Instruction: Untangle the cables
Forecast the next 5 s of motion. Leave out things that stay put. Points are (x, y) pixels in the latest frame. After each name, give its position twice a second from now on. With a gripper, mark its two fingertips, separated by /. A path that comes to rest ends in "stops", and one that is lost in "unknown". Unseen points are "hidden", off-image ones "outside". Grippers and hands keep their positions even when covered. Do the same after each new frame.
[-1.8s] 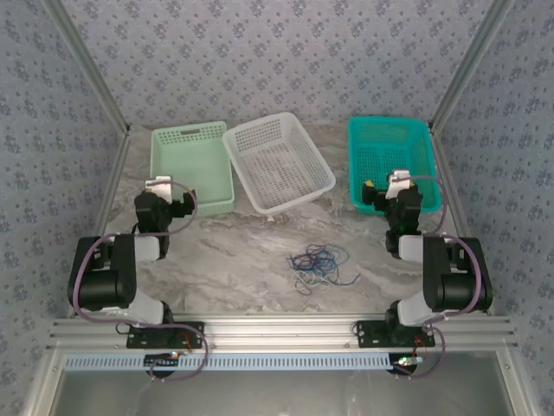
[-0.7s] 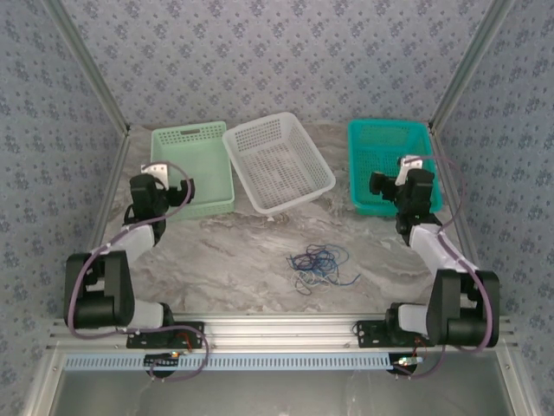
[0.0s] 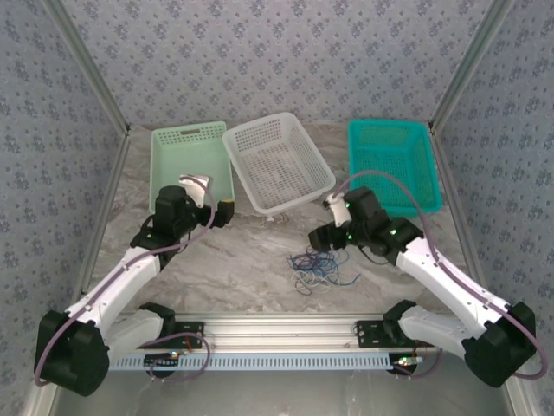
dark purple cable: (310, 261) (310, 261) (310, 261) (306, 248) (303, 235) (304, 239) (306, 239) (307, 242) (306, 245) (304, 249) (303, 251)
dark purple cable: (306, 263) (306, 263) (306, 263) (303, 253) (301, 244) (301, 246) (303, 246) (304, 249) (303, 251) stops
robot's left gripper: (201, 193)/(230, 201) (208, 200)/(235, 206) (206, 206)/(233, 211) (219, 210)/(245, 218) (249, 193)/(274, 209) (278, 189)/(298, 209) (295, 198)/(307, 215) (301, 202)/(309, 214) (302, 204)/(307, 211) (274, 202)/(289, 218) (259, 203)/(278, 220)
robot's right gripper: (312, 236)/(333, 227) (313, 266)/(331, 256) (312, 262)/(321, 256) (313, 235)/(313, 234) (307, 208)/(308, 208) (302, 220)/(304, 219) (310, 213)/(312, 212) (309, 217)/(311, 215) (315, 222)/(322, 219) (303, 240)/(317, 235) (292, 250)/(305, 242)

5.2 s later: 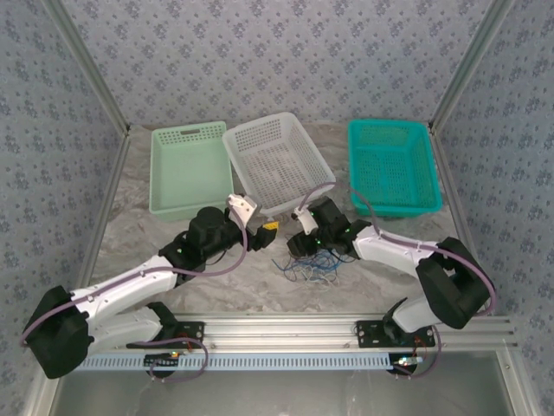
dark purple cable: (303, 250) (303, 248) (300, 234) (300, 236) (303, 227) (304, 210) (306, 180) (314, 149) (319, 134) (320, 134) (326, 130)
robot's left gripper: (257, 206)/(276, 223) (257, 206)/(276, 224) (264, 204)/(283, 223) (275, 191)/(293, 214) (290, 192)/(304, 215) (295, 191)/(310, 211) (297, 196)/(313, 214) (304, 200)/(318, 218) (304, 208)/(317, 227) (324, 220)/(329, 227) (323, 196)/(324, 196)
robot's right gripper: (290, 245)/(300, 238) (298, 231)/(298, 230) (302, 207)/(302, 207) (303, 213)/(303, 213) (302, 211)/(302, 211) (307, 181)/(307, 180) (315, 130)/(316, 129) (328, 84)/(329, 84) (332, 63)/(333, 63) (335, 62)/(336, 61) (357, 65)/(358, 65)

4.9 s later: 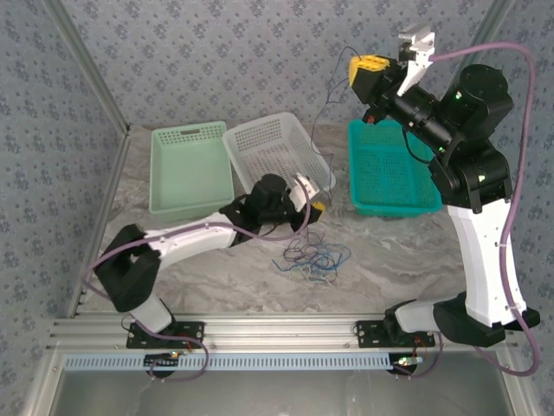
dark purple cable: (328, 130) (310, 130) (296, 134) (290, 138) (285, 143) (280, 149) (279, 163) (278, 177) (280, 182) stops
robot's left gripper: (323, 209)/(324, 210) (314, 175)/(315, 175) (281, 153)/(281, 154) (257, 155)/(278, 168) (229, 141)/(254, 159) (212, 140)/(236, 159) (206, 146)/(233, 162) (204, 149)/(238, 157) (221, 185)/(252, 188) (224, 188)/(255, 191) (224, 190)/(254, 194)
robot's right gripper: (353, 63)/(354, 62) (347, 81)/(348, 80) (320, 91)/(321, 91) (299, 115)/(299, 115) (299, 123)/(299, 123) (321, 80)/(321, 80) (308, 82)/(309, 82) (271, 133)/(280, 134) (297, 140)/(316, 138) (307, 162)/(324, 159) (322, 166)/(325, 165)

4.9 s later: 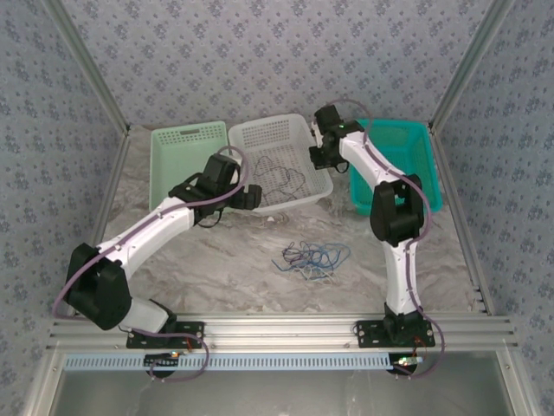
dark purple cable: (296, 255) (296, 255) (296, 255) (296, 255) (296, 250) (296, 246) (296, 240) (297, 234) (298, 227) (297, 220) (287, 214)
dark purple cable: (307, 256) (307, 256) (307, 256) (307, 256) (307, 254) (307, 253) (308, 252) (309, 249) (310, 247) (312, 245) (315, 246)
robot's left gripper: (224, 189)/(255, 193) (232, 192)/(262, 198) (273, 233)/(289, 251) (283, 249)/(290, 257) (290, 240)/(290, 241) (290, 232)/(290, 232) (289, 231)/(289, 231) (292, 227)/(293, 227) (293, 217)/(293, 218) (279, 211)/(279, 211) (263, 201)/(263, 202)
robot's right gripper: (320, 164)/(324, 163) (318, 166)/(339, 165) (327, 187)/(350, 187) (334, 201)/(356, 202) (332, 208)/(354, 209) (311, 218)/(334, 213) (297, 219)/(317, 212) (288, 223)/(306, 215) (283, 230)/(298, 225) (299, 222)/(308, 221) (308, 236)/(313, 236)

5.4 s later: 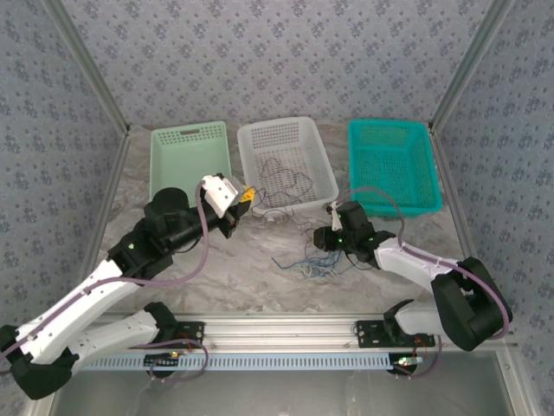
dark purple cable: (280, 208) (276, 189) (273, 168) (274, 158) (283, 166) (274, 172) (277, 185) stops
dark purple cable: (318, 246) (319, 247) (321, 249) (322, 249) (321, 249) (322, 249) (322, 245) (322, 238) (321, 235) stops
robot's left gripper: (253, 191)/(253, 192) (250, 183)/(251, 184) (241, 135)/(242, 135) (254, 126)/(255, 127) (276, 140)/(277, 140) (279, 123)/(281, 125) (275, 143)/(290, 151) (286, 183)/(299, 196) (307, 210)/(316, 224) (316, 221)/(317, 222) (321, 216)/(322, 217)
robot's right gripper: (315, 237)/(322, 236) (320, 242)/(323, 242) (323, 247)/(324, 247) (322, 247)/(323, 247) (320, 246)/(321, 246) (321, 246)/(323, 246) (324, 243)/(325, 243) (325, 234)/(325, 234) (323, 229)/(323, 229) (324, 228)/(324, 228) (320, 223)/(334, 222)

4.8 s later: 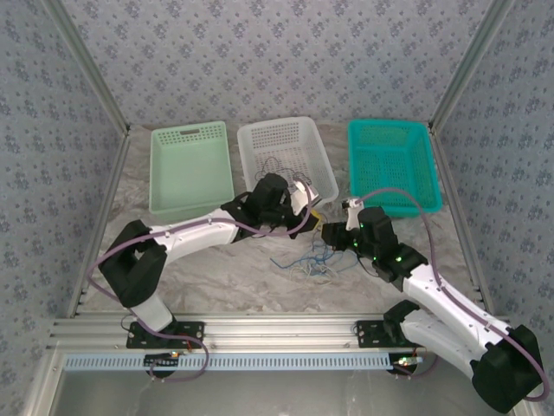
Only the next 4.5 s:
dark purple cable: (321, 234) (321, 232) (321, 229) (319, 224) (319, 214) (319, 211) (319, 210) (319, 213) (321, 216) (325, 218)
robot's left gripper: (320, 220)/(320, 220) (319, 212)/(319, 212) (323, 209)/(324, 209) (326, 205)/(326, 206) (322, 189)/(323, 189) (319, 184)/(319, 184) (319, 185)/(320, 185) (322, 188)/(322, 189) (325, 191)/(325, 191) (308, 186)/(326, 211)
robot's right gripper: (322, 227)/(328, 226) (318, 217)/(336, 217) (318, 215)/(333, 215) (318, 217)/(332, 218) (318, 227)/(335, 227) (325, 224)/(345, 221) (328, 221)/(350, 218) (328, 210)/(347, 207) (324, 207)/(328, 205) (332, 203)/(333, 203)

